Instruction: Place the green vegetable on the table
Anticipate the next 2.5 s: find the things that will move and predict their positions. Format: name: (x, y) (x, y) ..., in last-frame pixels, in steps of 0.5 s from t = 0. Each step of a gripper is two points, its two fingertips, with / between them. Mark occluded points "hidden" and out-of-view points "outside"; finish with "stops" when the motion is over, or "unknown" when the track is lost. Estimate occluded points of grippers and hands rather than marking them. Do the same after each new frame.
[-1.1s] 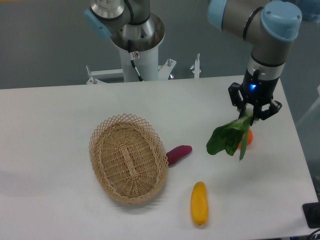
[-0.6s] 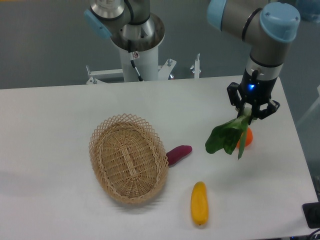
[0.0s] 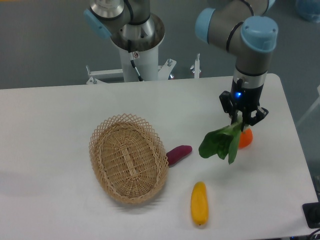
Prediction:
green leafy vegetable: (222, 140) (218, 159) (217, 171) (213, 169) (207, 164) (208, 163)
gripper: (243, 128)/(233, 123) (243, 154)/(234, 149) (238, 160)/(227, 153) (245, 163)/(222, 148) (270, 160)/(242, 146) (290, 125)/(261, 110)

